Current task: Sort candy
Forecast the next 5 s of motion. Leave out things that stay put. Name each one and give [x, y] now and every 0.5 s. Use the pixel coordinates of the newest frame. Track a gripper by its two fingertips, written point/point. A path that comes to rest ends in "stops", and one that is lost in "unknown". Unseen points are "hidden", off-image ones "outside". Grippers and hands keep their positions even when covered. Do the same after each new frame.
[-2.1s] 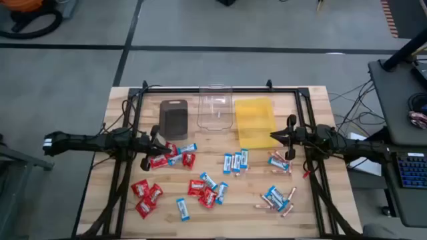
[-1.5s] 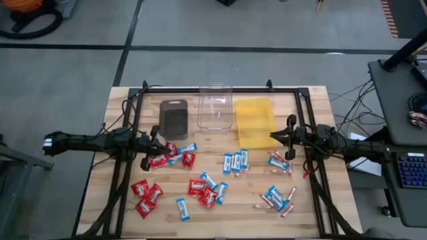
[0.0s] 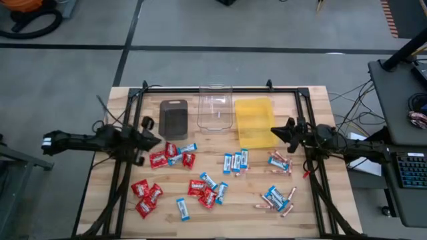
red candy packet: [158, 160] [158, 160] [158, 160] [158, 160] [158, 160] [159, 161] [160, 161] [165, 164] [176, 141] [174, 116] [173, 118]
robot's left gripper: [161, 140]/[161, 140] [164, 135]/[164, 135] [164, 158]/[164, 158] [159, 166]/[159, 166] [158, 159]/[160, 166] [156, 157]/[158, 164] [156, 166]/[156, 166] [163, 167]/[163, 167] [174, 141]/[174, 141] [171, 116]/[171, 116] [169, 116]/[170, 117]
robot's right gripper: [269, 131]/[269, 130] [268, 128]/[268, 128] [268, 127]/[268, 127] [268, 128]/[268, 128] [268, 132]/[268, 130] [268, 132]/[268, 130] [268, 133]/[267, 131] [268, 133]/[267, 131] [270, 131]/[269, 129] [265, 129]/[265, 126] [260, 129]/[261, 127]

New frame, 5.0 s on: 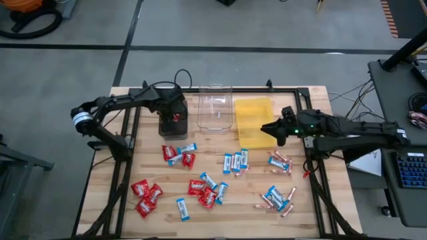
robot's left gripper: [169, 116]/[170, 117] [169, 112]/[170, 116] [182, 117]/[182, 120] [192, 138]/[191, 141] [191, 140]/[190, 144] stops
robot's right gripper: [260, 129]/[261, 127] [255, 136]/[257, 134] [258, 163]/[259, 161] [275, 167]/[276, 164] [278, 174]/[277, 167] [277, 175]/[277, 169] [274, 173]/[274, 173] [255, 170]/[255, 170] [236, 135]/[236, 135] [249, 102]/[249, 102] [248, 108]/[248, 107]

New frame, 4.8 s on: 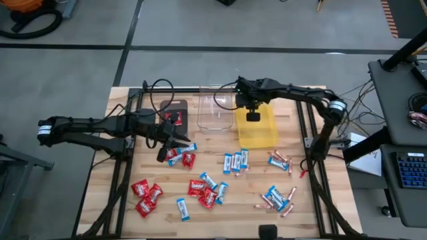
robot's left gripper: [190, 142]/[189, 146] [190, 142]/[189, 146] [190, 142]/[189, 146] [191, 152]/[189, 156] [189, 175]/[187, 178] [199, 179]/[195, 186] [209, 177]/[205, 185] [211, 177]/[207, 184] [209, 176]/[207, 180] [208, 176]/[207, 179] [205, 175]/[205, 175]
robot's right gripper: [248, 104]/[248, 104] [245, 108]/[245, 108] [244, 109]/[244, 105] [246, 115]/[247, 110] [246, 150]/[247, 147] [256, 179]/[257, 173] [255, 179]/[257, 172] stops

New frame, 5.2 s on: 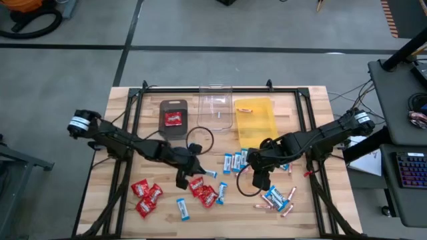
blue candy bar: [207, 173] [207, 125] [209, 105] stops
robot's left gripper: [205, 173]/[205, 173] [205, 125]/[205, 125] [211, 100]/[211, 100] [213, 99]/[213, 99] [205, 125]/[205, 125] [190, 124]/[190, 124] stops
robot's right gripper: [254, 176]/[256, 169] [254, 175]/[255, 168] [251, 166]/[252, 159] [251, 166]/[252, 159] [240, 145]/[242, 139] [222, 111]/[222, 110] [216, 100]/[216, 100] [213, 106]/[213, 106] [213, 108]/[213, 108] stops

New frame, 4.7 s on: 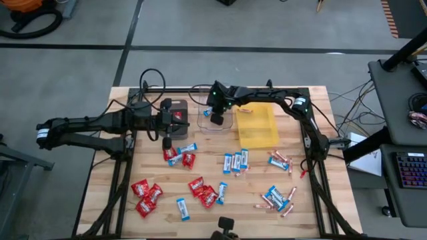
red candy packet: [188, 160] [188, 160] [188, 160] [188, 160] [188, 160] [188, 160] [189, 161] [189, 162] [184, 149] [176, 127] [175, 116]
robot's left gripper: [189, 125]/[189, 125] [189, 125]/[189, 125] [188, 127]/[188, 127] [182, 146]/[182, 146] [185, 155]/[183, 164] [188, 155]/[187, 163] [187, 158]/[187, 161] [187, 163]/[187, 163] [186, 155]/[186, 155] [173, 124]/[173, 125] [171, 116]/[171, 116]
robot's right gripper: [212, 110]/[213, 110] [209, 106]/[209, 106] [213, 101]/[213, 101] [227, 123]/[227, 122] [236, 150]/[236, 150] [240, 158]/[240, 158] stops

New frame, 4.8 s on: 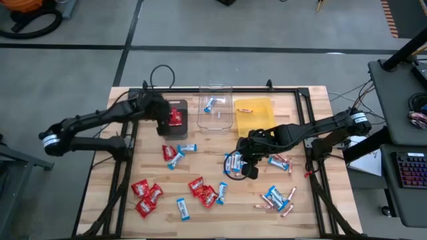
robot's left gripper: [170, 115]/[170, 115] [177, 115]/[177, 115] [176, 112]/[178, 116] [181, 117]/[183, 121] [191, 139]/[191, 143] [190, 154]/[189, 158] stops
robot's right gripper: [241, 159]/[241, 159] [242, 160]/[242, 159] [242, 160]/[242, 159] [244, 164]/[244, 163] [255, 176]/[255, 175] [279, 175]/[279, 175] [293, 168]/[294, 167] [289, 166]/[295, 164] [291, 165]/[296, 164] [290, 166]/[293, 166] [290, 163]/[290, 163]

